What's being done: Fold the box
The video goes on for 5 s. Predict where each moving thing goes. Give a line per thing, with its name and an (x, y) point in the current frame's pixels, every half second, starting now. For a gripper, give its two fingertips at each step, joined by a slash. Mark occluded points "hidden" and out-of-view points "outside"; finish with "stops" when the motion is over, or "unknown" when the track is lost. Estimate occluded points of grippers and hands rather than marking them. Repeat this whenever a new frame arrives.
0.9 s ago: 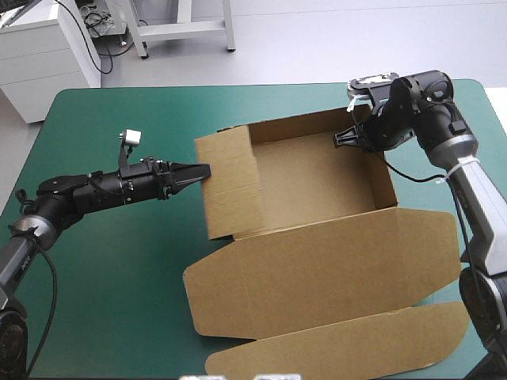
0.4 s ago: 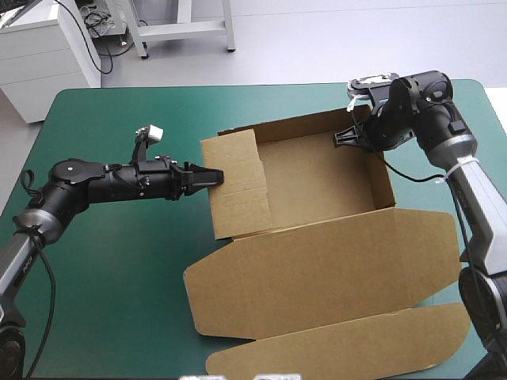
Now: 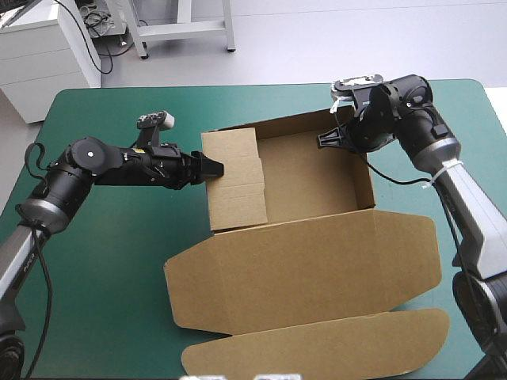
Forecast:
brown cardboard box: (303, 253) (287, 253) (282, 256) (279, 259) (277, 253) (275, 248) (276, 248) (282, 247) (289, 245) stops
left gripper: (223, 167)/(223, 172) (212, 169)/(212, 173) (210, 172)/(208, 176) (208, 174)/(206, 178) (215, 169)/(213, 173) (220, 166)/(217, 168) (225, 168)/(214, 168) (233, 167)/(215, 164) (236, 151)/(219, 151) (229, 124)/(220, 131) (175, 134)/(165, 147)
right gripper: (346, 149)/(351, 150) (333, 150)/(338, 151) (329, 156)/(334, 157) (326, 162)/(331, 162) (329, 167)/(334, 167) (330, 165)/(334, 165) (323, 158)/(338, 158) (322, 150)/(344, 149) (328, 140)/(350, 138) (332, 130)/(354, 128) (337, 139)/(360, 136)

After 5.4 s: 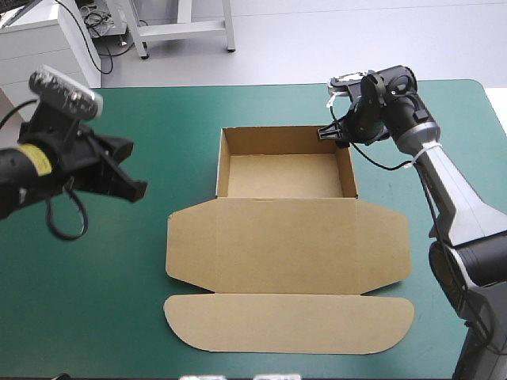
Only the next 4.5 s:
brown cardboard box: (288, 245) (288, 245) (373, 233) (444, 224) (461, 227) stops
left gripper: (131, 144)/(120, 161) (102, 266)/(97, 265) (98, 287)/(93, 285) (96, 302)/(90, 299) stops
right gripper: (341, 147)/(364, 143) (334, 168)/(356, 164) (432, 165)/(442, 164) (505, 162)/(505, 164) outside outside outside (452, 278)/(501, 275) (424, 302)/(461, 294) (426, 303)/(440, 298)

